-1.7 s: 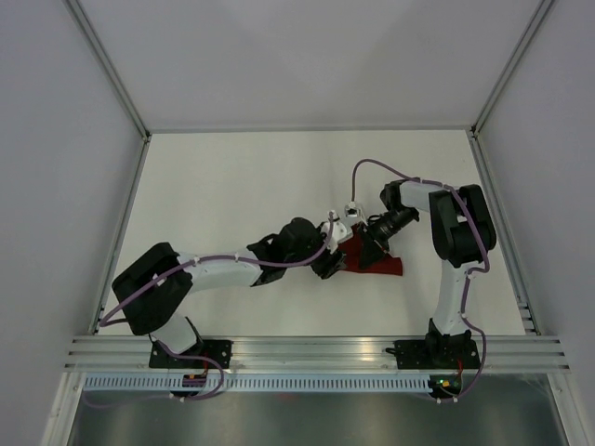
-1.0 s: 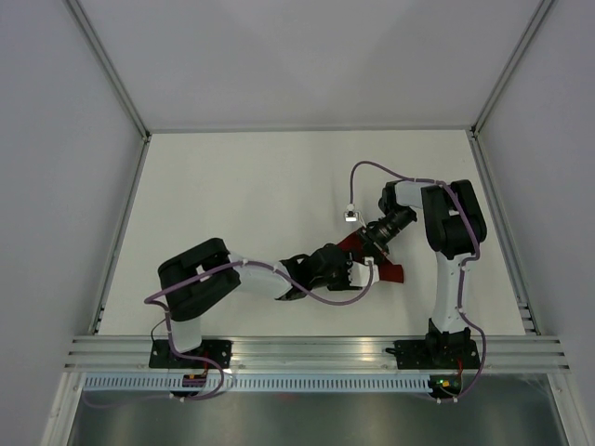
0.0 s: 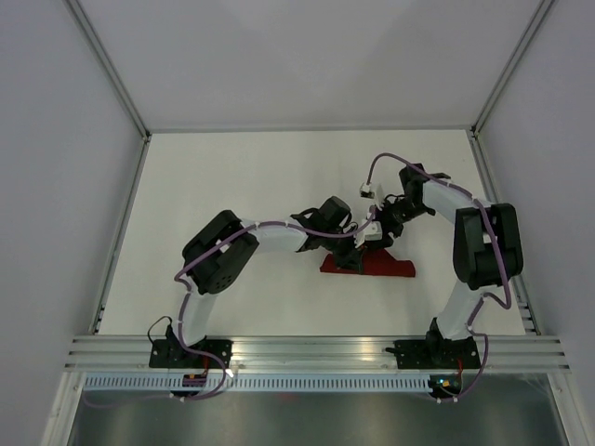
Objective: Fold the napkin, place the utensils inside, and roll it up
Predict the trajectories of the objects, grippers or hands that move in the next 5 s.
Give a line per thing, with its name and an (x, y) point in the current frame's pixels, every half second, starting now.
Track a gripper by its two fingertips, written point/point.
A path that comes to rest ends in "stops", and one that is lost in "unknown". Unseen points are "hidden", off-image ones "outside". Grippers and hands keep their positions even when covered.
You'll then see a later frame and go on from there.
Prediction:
dark red napkin: (369, 264) (380, 286) (373, 283) (363, 268) stops
robot's left gripper: (360, 269)/(361, 270) (373, 287)/(372, 288) (363, 284)/(363, 284) (355, 271)/(355, 272) stops
robot's right gripper: (370, 248)/(375, 236) (391, 238)/(405, 220) (386, 242)/(399, 226) (374, 230)/(387, 217) (372, 209)/(385, 198) (372, 221)/(382, 211) (363, 252)/(369, 240) (356, 250)/(363, 236) (357, 242)/(359, 239) stops

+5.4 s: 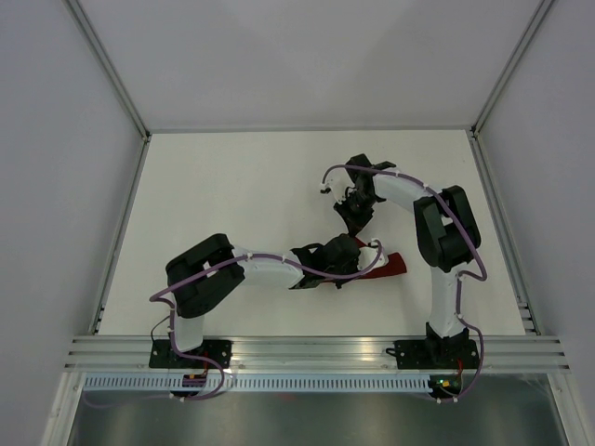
dark red napkin: (363, 267) (360, 264) (361, 265) (364, 266) (363, 266) (360, 265) (358, 264) (355, 263) (352, 261) (346, 258) (345, 258)
robot's left gripper: (354, 272)/(355, 273) (354, 271)/(354, 272) (356, 273)/(356, 274) (359, 274)/(359, 275) (358, 272)/(358, 273) (354, 270)/(355, 270) (352, 269)/(352, 269) (351, 269)/(351, 269) (342, 263)/(347, 266) (321, 246)/(329, 251) (279, 213)/(279, 213)
robot's right gripper: (352, 234)/(352, 234) (351, 229)/(351, 229) (351, 228)/(351, 228) (355, 220)/(363, 213) (377, 197)/(388, 191) (390, 227)/(399, 213) (370, 273)/(372, 249) (359, 279)/(357, 258) (355, 267)/(354, 261) (349, 263)/(349, 258) (348, 263)/(348, 258)

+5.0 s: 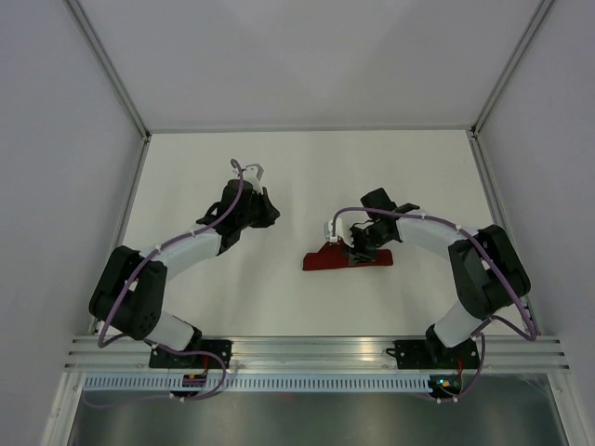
dark red napkin: (345, 258) (343, 256) (342, 254) (343, 252) (345, 251) (346, 250) (345, 247) (345, 245) (347, 253) (344, 256) (341, 253)
robot's left gripper: (279, 213)/(279, 213) (306, 226)/(306, 226) (327, 250)/(337, 266) (333, 250)/(340, 269) (340, 259)/(340, 259) (342, 256)/(342, 256) (340, 249)/(340, 249) (341, 248)/(341, 248) (344, 258)/(344, 258) (339, 259)/(343, 263) (317, 227)/(325, 233)
robot's right gripper: (348, 263)/(348, 258) (345, 261)/(345, 257) (345, 258)/(345, 256) (344, 258)/(345, 256) (345, 258)/(345, 256) (355, 243)/(357, 235) (381, 228)/(387, 218) (366, 259)/(371, 236) (350, 268)/(349, 244) (348, 263)/(348, 255) (343, 258)/(343, 252)

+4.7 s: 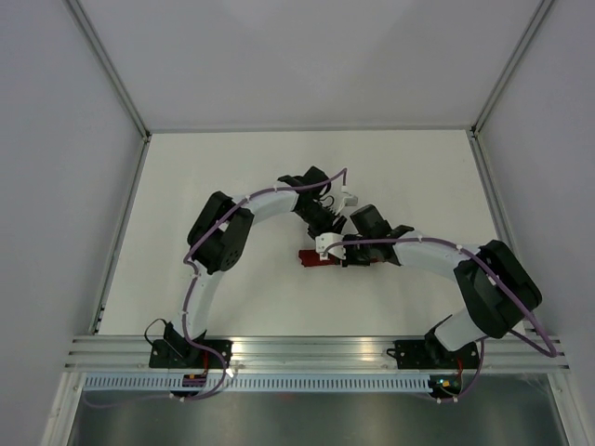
dark red napkin: (341, 256) (340, 251) (340, 248) (340, 250) (341, 255) (342, 257) (343, 258) (344, 257) (348, 251) (351, 241) (358, 234)
robot's left gripper: (332, 251)/(337, 256) (298, 208)/(309, 214) (283, 223)/(297, 228) (307, 231)/(321, 244) (325, 241)/(333, 260) (336, 247)/(340, 267) (340, 249)/(342, 267) (341, 257)/(341, 262) (343, 250)/(345, 255) (349, 242)/(352, 246) (355, 238)/(360, 241)
robot's right gripper: (345, 261)/(345, 254) (342, 256)/(342, 250) (342, 254)/(342, 250) (341, 254)/(342, 251) (342, 262)/(342, 261) (342, 263)/(343, 262) (343, 264)/(344, 263) (345, 261)/(347, 259) (359, 220)/(366, 214) (377, 206)/(388, 203) (377, 215)/(390, 214)

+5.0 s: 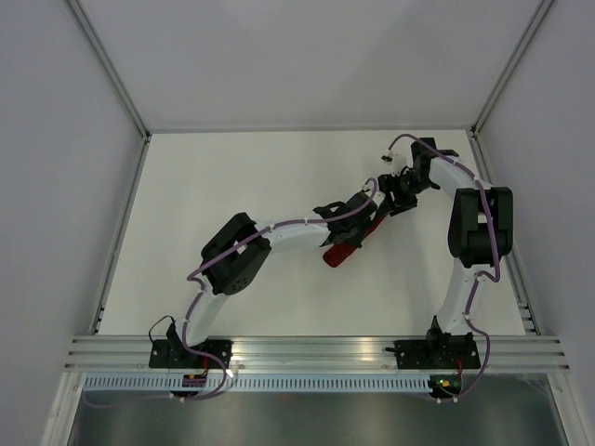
dark red napkin: (358, 234) (361, 232) (364, 232) (365, 232) (366, 227) (365, 221) stops
robot's left gripper: (356, 238)/(360, 241) (364, 236)/(368, 238) (363, 235)/(371, 237) (362, 235)/(377, 238) (355, 241)/(371, 245) (349, 239)/(367, 243) (347, 235)/(365, 239) (346, 232)/(364, 236) (330, 232)/(348, 236) (284, 240)/(302, 244) (281, 240)/(298, 244)
robot's right gripper: (377, 215)/(390, 214) (371, 215)/(384, 215) (370, 218)/(378, 217) (370, 216)/(375, 215) (369, 210)/(375, 209) (366, 203)/(374, 201) (364, 201)/(377, 199) (362, 201)/(378, 198) (371, 177)/(390, 174) (430, 189)/(456, 186) (428, 201)/(453, 198)

